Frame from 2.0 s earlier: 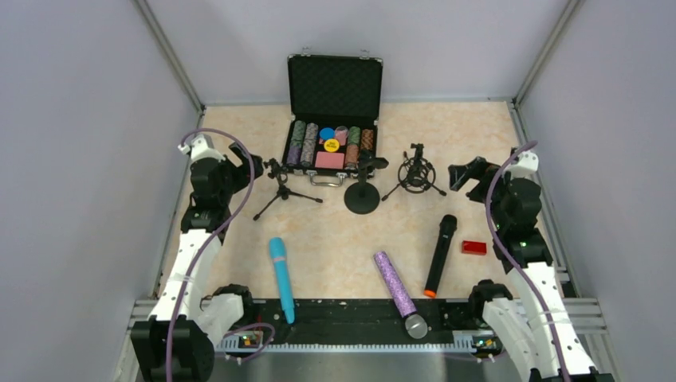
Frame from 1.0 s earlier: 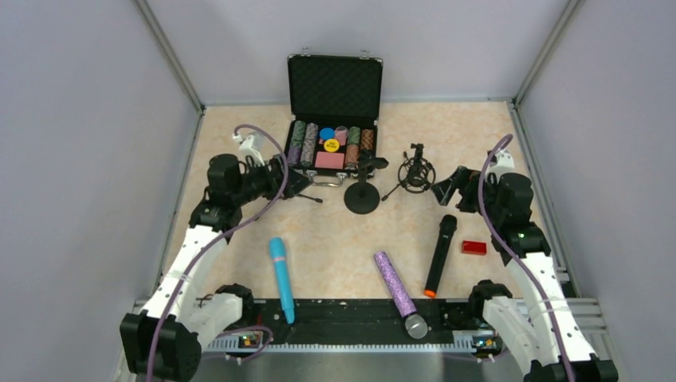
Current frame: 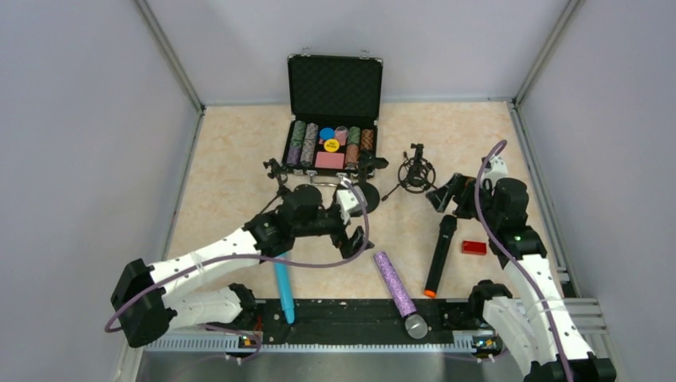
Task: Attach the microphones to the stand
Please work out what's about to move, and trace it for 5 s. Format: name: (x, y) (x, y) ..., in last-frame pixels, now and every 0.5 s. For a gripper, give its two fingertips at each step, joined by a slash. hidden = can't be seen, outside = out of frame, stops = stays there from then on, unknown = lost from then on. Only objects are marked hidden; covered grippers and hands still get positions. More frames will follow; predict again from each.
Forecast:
purple glitter microphone: (400, 295) (400, 295) (400, 295) (402, 294) (403, 291) (392, 292) (367, 280) (365, 271) (367, 273) (369, 263) (362, 247)
robot's left gripper: (362, 216)/(374, 245) (386, 240)/(388, 273) (388, 254)/(381, 286) (395, 268)/(384, 292) (397, 274)/(389, 288) (385, 276)/(379, 290) (358, 266)/(357, 281) (352, 256)/(355, 278) (353, 256)/(354, 276) (356, 256)/(358, 269) (345, 246)/(351, 257)

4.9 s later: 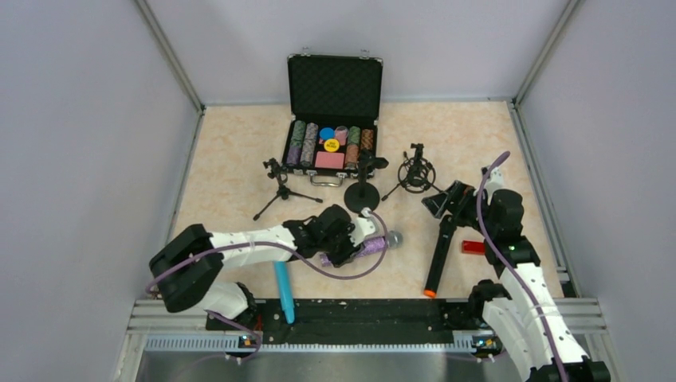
purple glitter microphone: (361, 249) (364, 230) (363, 247) (366, 253) (367, 255) (368, 254) (360, 254) (357, 232) (362, 218) (367, 218) (369, 221)
robot's left gripper: (347, 249)/(352, 260) (349, 235)/(356, 245) (349, 249)/(357, 257) (348, 249)/(361, 269) (361, 242)/(372, 265) (364, 249)/(370, 261) (360, 254)/(367, 264) (359, 230)/(366, 239) (365, 216)/(370, 224) (373, 219)/(376, 227) (375, 224)/(378, 231)
robot's right gripper: (424, 199)/(446, 205) (424, 199)/(445, 204) (423, 200)/(444, 206) (423, 201)/(444, 207) (423, 203)/(445, 207) (424, 204)/(446, 208) (425, 205)/(447, 208) (419, 206)/(439, 206) (411, 207)/(422, 200) (389, 216)/(395, 203) (367, 211)/(372, 198)

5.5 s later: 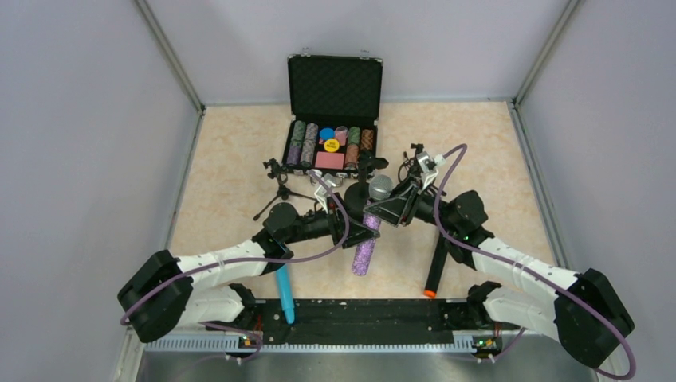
purple glitter microphone: (371, 225) (374, 225) (378, 226) (382, 226) (386, 218) (387, 204) (387, 190) (401, 174) (418, 158) (427, 148) (426, 147)
robot's left gripper: (377, 224)/(380, 232) (374, 219)/(379, 233) (366, 203)/(372, 217) (343, 193)/(360, 207) (322, 193)/(347, 207) (336, 174)/(360, 192) (349, 154)/(372, 172) (341, 160)/(366, 176) stops
robot's right gripper: (364, 205)/(364, 201) (363, 206)/(365, 201) (370, 203)/(375, 199) (372, 207)/(378, 203) (376, 202)/(383, 198) (371, 197)/(378, 192) (373, 174)/(380, 170) (386, 160)/(396, 155) (409, 144)/(421, 136) (418, 135)/(432, 126) (418, 133)/(432, 124)

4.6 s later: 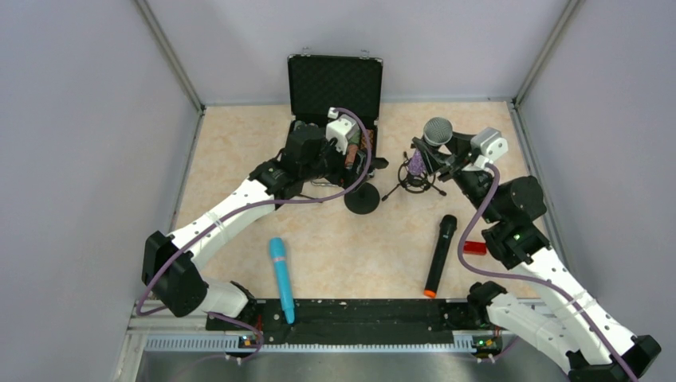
purple glitter microphone: (428, 147) (426, 147) (422, 151) (422, 151) (421, 150) (421, 150) (419, 152) (418, 155) (416, 157) (415, 162) (414, 167)
robot's right gripper: (418, 135)/(431, 125) (418, 134)/(432, 125) (412, 140)/(426, 132) (412, 139)/(426, 131) (412, 139)/(426, 130) (411, 138)/(425, 130) (410, 141)/(423, 133) (406, 142)/(419, 136) (406, 146)/(419, 140) (406, 153)/(418, 147) (405, 157)/(417, 151)

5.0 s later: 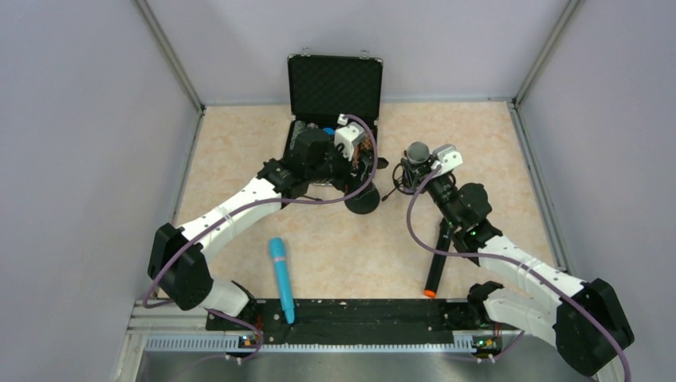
purple glitter microphone: (414, 167) (416, 169) (418, 169) (418, 169) (418, 169) (420, 169) (422, 170) (423, 170) (427, 169) (433, 165) (441, 157)
black tripod stand with ring shock mount: (412, 175) (413, 175) (415, 174) (415, 174) (415, 174) (415, 174) (417, 174) (418, 174) (420, 174) (422, 173) (425, 170)
robot's left gripper: (353, 169)/(374, 187) (354, 170)/(374, 187) (354, 170)/(374, 187) (355, 171)/(375, 188) (351, 168)/(372, 185) (324, 154)/(351, 168) (313, 149)/(342, 162) stops
robot's right gripper: (405, 157)/(417, 151) (406, 160)/(420, 154) (403, 163)/(433, 149) (411, 149)/(444, 132) (387, 154)/(414, 130) (379, 166)/(403, 146) (372, 181)/(396, 161) (366, 187)/(390, 167) (370, 190)/(397, 173) (381, 186)/(411, 172) (397, 177)/(428, 168)

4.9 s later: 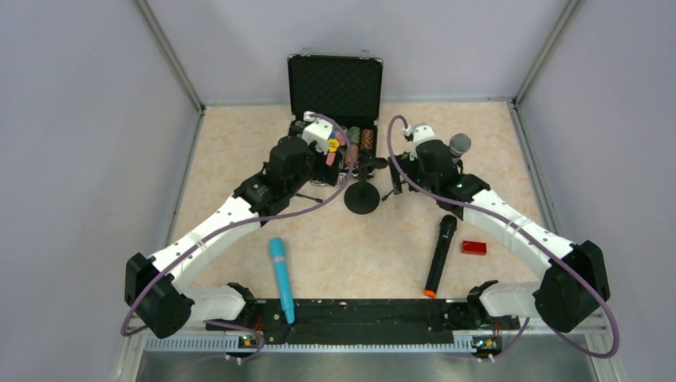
purple glitter microphone: (440, 158) (444, 146) (435, 128) (413, 126) (409, 125) (411, 120) (413, 110) (418, 95) (422, 80) (424, 65) (425, 53)
black tripod stand with ring shock mount: (425, 171) (426, 167) (419, 162) (414, 160) (412, 160) (413, 159) (418, 153) (423, 145) (424, 133) (422, 119) (419, 106)
robot's right gripper: (394, 178)/(425, 169) (404, 172)/(435, 166) (401, 153)/(431, 148) (402, 153)/(426, 148) (409, 151)/(419, 149) (411, 145)/(421, 143) (413, 132)/(423, 129) (418, 114)/(428, 112) (421, 100)/(432, 98) (420, 87)/(430, 85) (419, 74)/(429, 72)

